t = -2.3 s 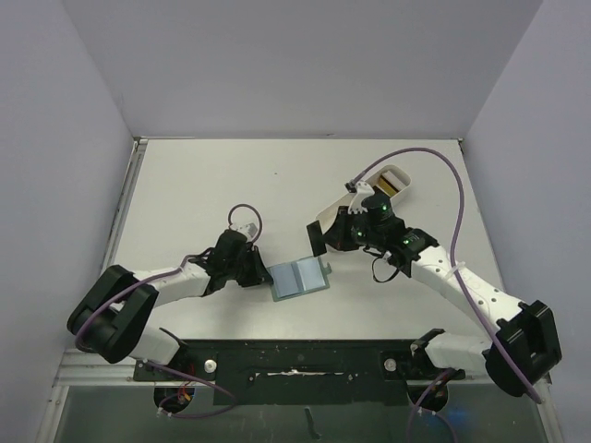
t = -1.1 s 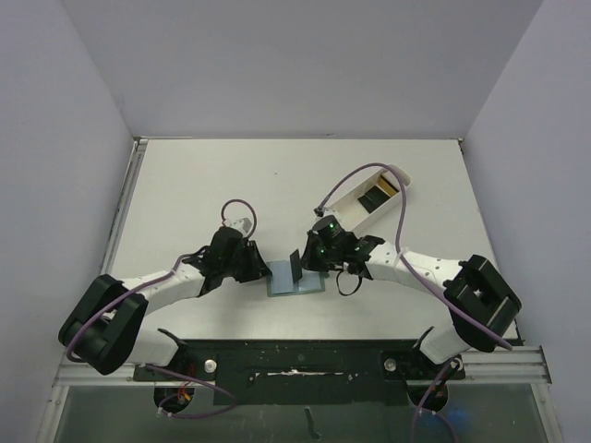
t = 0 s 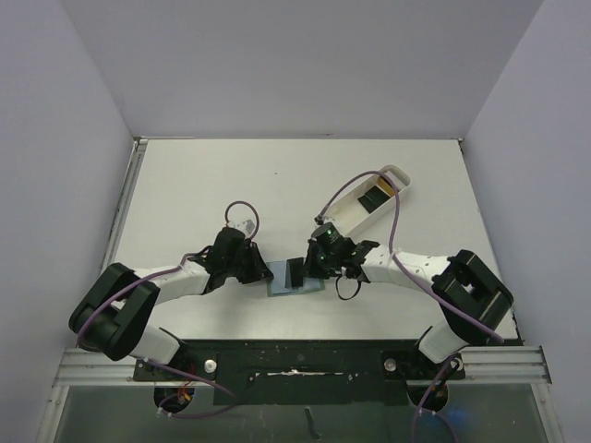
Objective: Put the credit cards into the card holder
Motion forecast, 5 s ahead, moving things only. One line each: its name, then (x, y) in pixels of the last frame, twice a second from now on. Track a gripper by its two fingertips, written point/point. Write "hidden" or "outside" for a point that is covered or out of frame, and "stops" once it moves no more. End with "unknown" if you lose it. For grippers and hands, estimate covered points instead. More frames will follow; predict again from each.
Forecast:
robot's left gripper: (272, 275)/(272, 275) (272, 275)/(272, 275) (272, 275)/(272, 275) (273, 275)/(273, 275) (274, 276)/(275, 276) (276, 277)/(276, 277) (277, 278)/(277, 278) (277, 279)/(277, 278) (269, 279)/(280, 276) (265, 262)/(282, 260) (262, 260)/(279, 261)
robot's right gripper: (302, 274)/(302, 274) (302, 276)/(302, 276) (303, 278)/(303, 278) (303, 280)/(303, 280) (294, 276)/(298, 276) (290, 275)/(299, 275) (291, 274)/(303, 274) (289, 278)/(295, 277) (290, 272)/(304, 270) (334, 209)/(350, 206) (378, 186)/(393, 181)

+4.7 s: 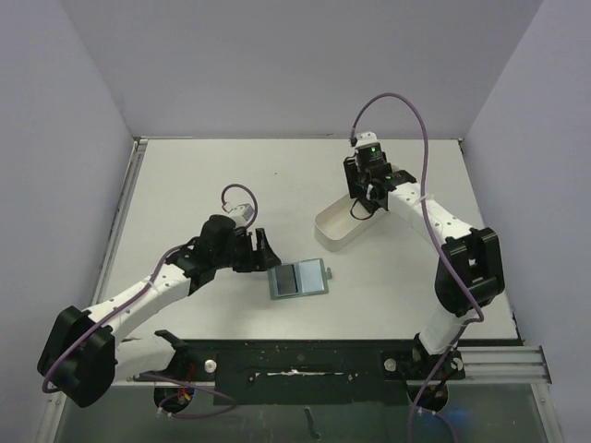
gold credit card: hidden hidden hidden hidden hidden hidden (345, 206) (314, 233) (292, 244) (290, 249) (287, 260)
white oblong tray: (363, 207) (363, 207) (363, 206) (365, 204) (368, 201) (372, 197) stops
robot's left gripper: (263, 262)/(279, 262) (262, 261)/(279, 262) (260, 262)/(277, 262) (260, 261)/(276, 261) (261, 261)/(277, 260) (263, 263)/(277, 262) (269, 256)/(280, 254) (280, 246)/(283, 242) (282, 239)/(283, 237) (282, 242)/(282, 242) (277, 253)/(277, 253)
robot's right gripper: (357, 188)/(373, 184) (384, 181)/(398, 175) (389, 183)/(400, 177) (395, 180)/(399, 178) (398, 176)/(399, 176) (388, 174)/(388, 174) (359, 197)/(359, 197) (320, 233)/(320, 233) (301, 243)/(301, 243) (298, 247)/(298, 247) (311, 254)/(322, 254)

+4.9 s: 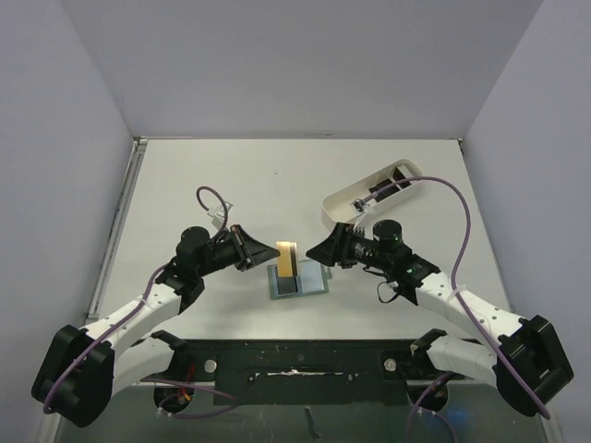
gold credit card: (287, 259) (285, 268) (284, 274) (284, 278) (286, 282) (288, 282) (289, 283) (291, 285) (291, 283) (292, 281) (294, 278)
robot's left gripper: (279, 251)/(279, 251) (276, 261)/(276, 261) (277, 270)/(277, 270) (279, 270)/(279, 270) (282, 274)/(282, 274) (283, 274)/(283, 274) (284, 275)/(284, 275) (285, 277)/(285, 277) (285, 277)/(285, 277) (285, 273)/(285, 273) (288, 272)/(288, 272)
robot's right gripper: (307, 253)/(317, 253) (324, 264)/(338, 264) (321, 274)/(325, 274) (322, 276)/(323, 276) (322, 276)/(323, 276) (322, 277)/(323, 277) (319, 273)/(328, 271) (316, 270)/(325, 269) (321, 275)/(325, 274) stops

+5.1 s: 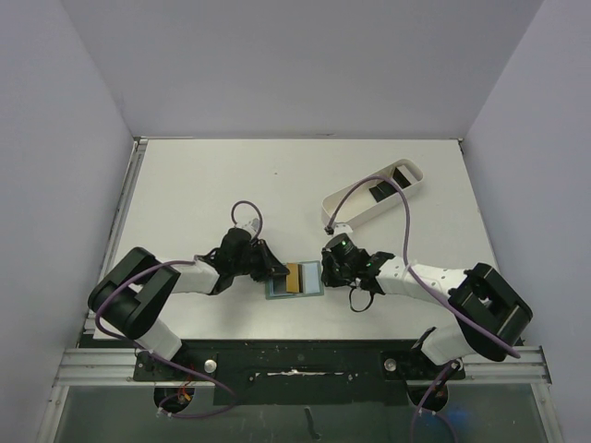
robot's left gripper: (288, 271)/(288, 271) (292, 271)/(292, 271) (288, 273)/(293, 271) (287, 272)/(293, 270) (286, 274)/(292, 272) (297, 278)/(302, 276) (297, 273)/(303, 271) (290, 276)/(298, 274) (294, 276)/(302, 274) (299, 272)/(307, 269) (268, 262)/(280, 257)

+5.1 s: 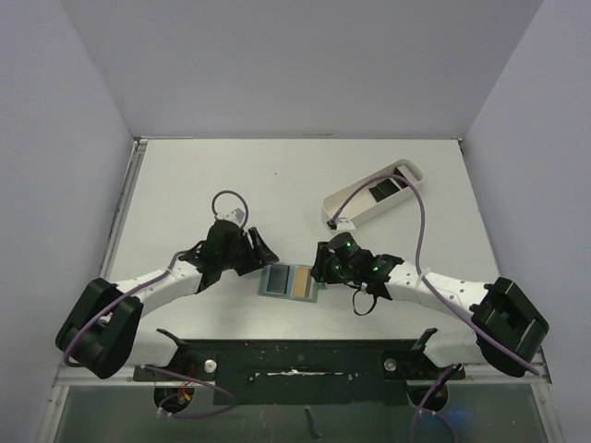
black credit card: (277, 279) (277, 279) (278, 279) (282, 279) (288, 280) stops
robot's left gripper: (265, 264)/(277, 259) (266, 270)/(277, 264) (268, 271)/(279, 266) (273, 272)/(283, 267) (280, 274)/(290, 268) (283, 270)/(293, 263) (291, 265)/(298, 259) (275, 271)/(285, 265) (273, 276)/(284, 270) (279, 273)/(284, 270) (285, 270)/(287, 268)
robot's right gripper: (312, 273)/(319, 273) (305, 277)/(310, 277) (305, 277)/(310, 277) (305, 278)/(309, 278) stops

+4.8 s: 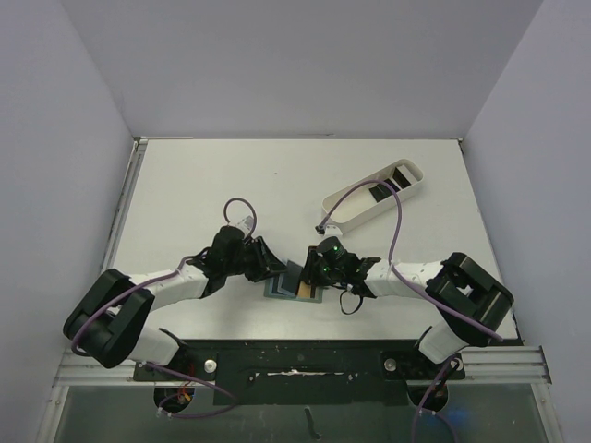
robot's left gripper: (282, 271)/(287, 269) (290, 268)/(290, 268) (298, 270)/(298, 270) (277, 264)/(284, 260) (273, 274)/(280, 270) stops

